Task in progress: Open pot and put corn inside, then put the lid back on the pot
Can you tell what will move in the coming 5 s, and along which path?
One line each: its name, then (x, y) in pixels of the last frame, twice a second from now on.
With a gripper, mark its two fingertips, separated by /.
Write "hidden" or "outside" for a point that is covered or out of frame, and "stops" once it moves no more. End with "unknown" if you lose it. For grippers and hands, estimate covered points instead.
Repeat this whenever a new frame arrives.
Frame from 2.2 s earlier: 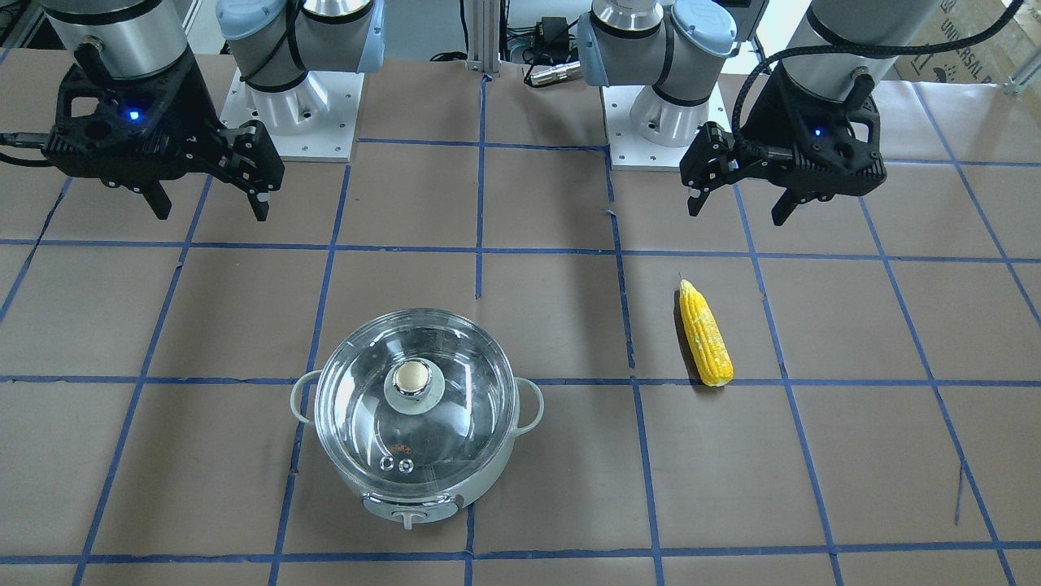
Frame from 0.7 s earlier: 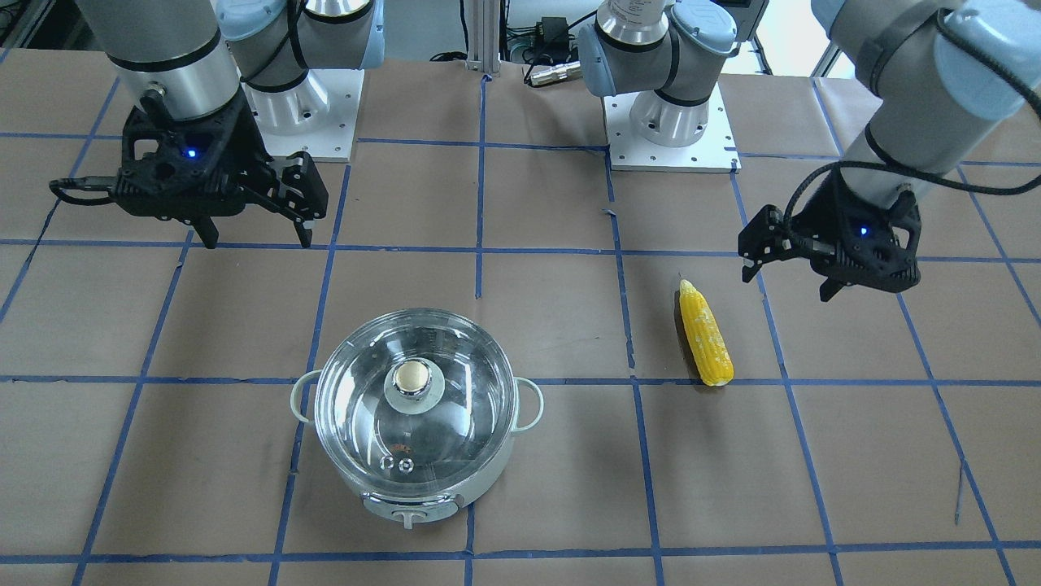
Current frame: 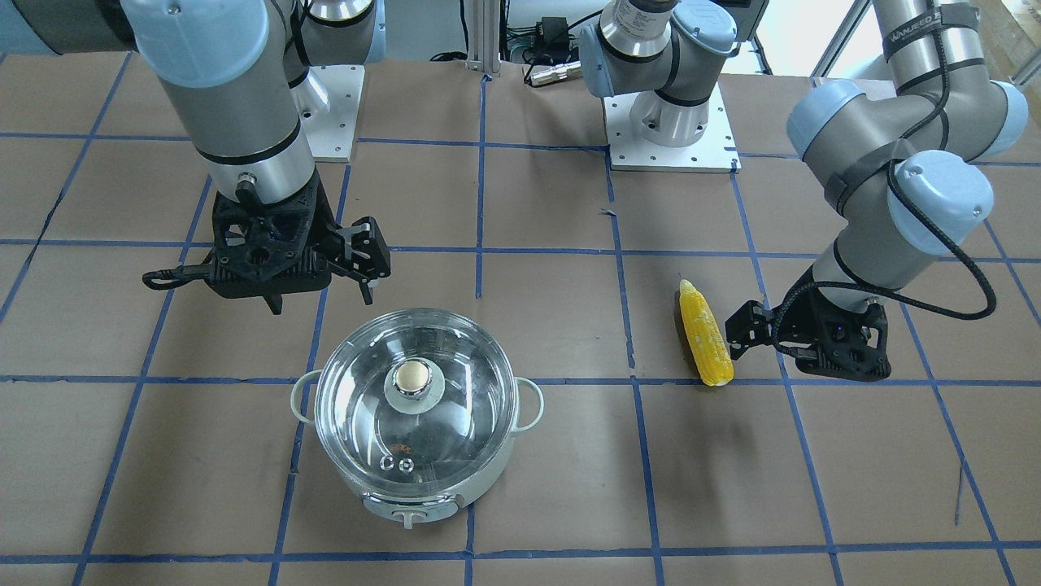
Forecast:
glass pot lid: (415, 399) (415, 399) (415, 399) (415, 399) (415, 399) (414, 399) (411, 400) (409, 400) (394, 403) (378, 405) (304, 370)
yellow corn cob: (704, 334) (704, 334) (704, 334) (704, 334) (704, 334) (704, 334) (703, 335) (703, 337) (711, 330) (720, 323) (625, 303)
robot's left gripper: (799, 361)/(736, 353) (774, 345)/(717, 351) (764, 347)/(711, 358) (761, 349)/(708, 360) (750, 349)/(697, 358) (747, 350)/(694, 360) (720, 353)/(689, 359) (712, 360)/(702, 362) (721, 359)/(711, 361) (731, 348)/(723, 350) (669, 324)/(661, 327)
robot's right gripper: (367, 301)/(283, 309) (419, 329)/(338, 346) (441, 371)/(365, 389) (432, 397)/(353, 401) (434, 403)/(358, 401) (437, 400)/(363, 398) (437, 395)/(370, 394) (427, 392)/(384, 391) (425, 390)/(385, 389) (401, 392)/(354, 391) (311, 383)/(258, 383)

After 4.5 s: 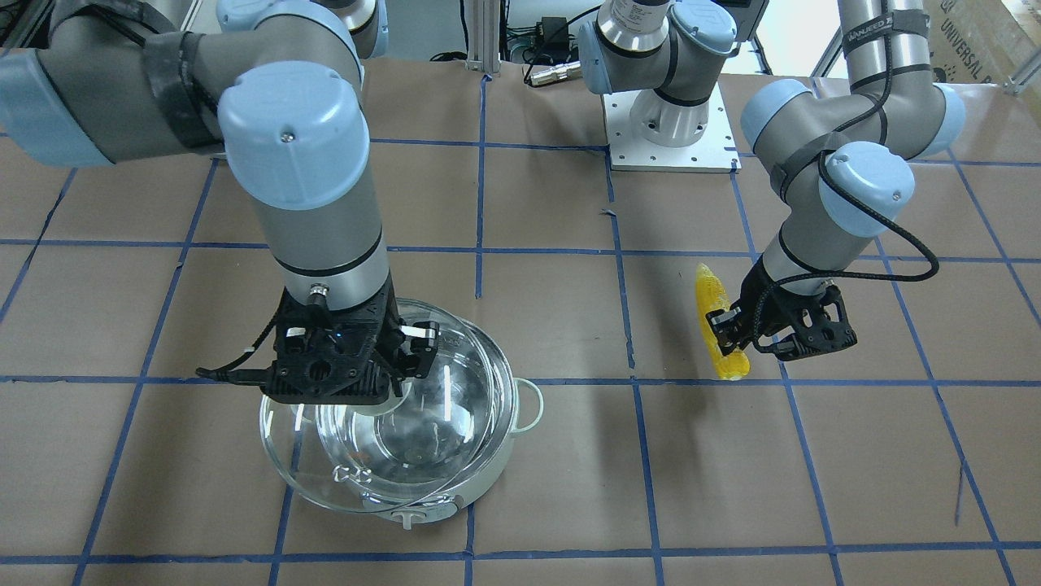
glass pot lid: (377, 405) (300, 369) (241, 337) (216, 315) (211, 288) (233, 253) (276, 267) (328, 317) (366, 353) (404, 390) (415, 402)
yellow corn cob: (721, 322) (621, 302) (538, 303) (487, 344) (447, 380) (420, 409) (407, 423) stops
robot's left gripper: (731, 347)/(723, 349) (662, 323)/(654, 326) (551, 333)/(542, 336) (492, 386)/(483, 391) (503, 386)/(459, 410) (594, 367)/(531, 383) (751, 331)/(686, 331) (807, 251)/(734, 249) (813, 221)/(732, 216) (807, 212)/(726, 207) (788, 197)/(710, 192)
robot's right gripper: (397, 392)/(350, 391) (307, 381)/(253, 381) (272, 316)/(218, 315) (235, 303)/(180, 301) (225, 270)/(172, 267) (253, 225)/(205, 223) (273, 242)/(226, 240) (365, 308)/(320, 308) (404, 359)/(361, 360) (435, 394)/(394, 395) (432, 401)/(392, 402)

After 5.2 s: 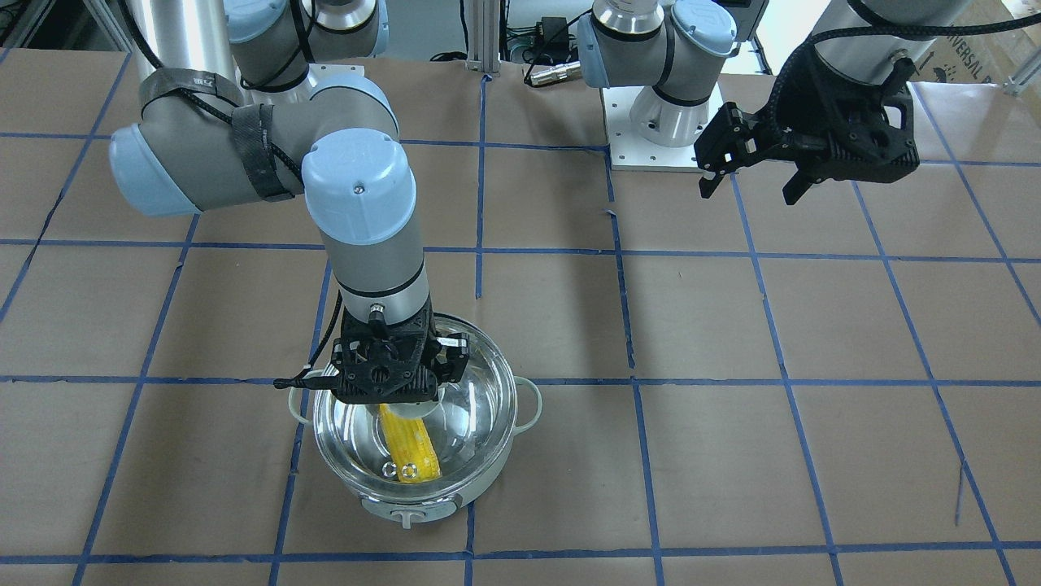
robot's right gripper: (433, 399)/(392, 400) (433, 395)/(392, 396) (433, 394)/(392, 395) (432, 393)/(391, 394) (429, 391)/(389, 392) (435, 389)/(390, 390) (424, 401)/(342, 401) (314, 341)/(220, 341) (294, 232)/(212, 232) (285, 219)/(205, 217) (275, 217)/(192, 213)

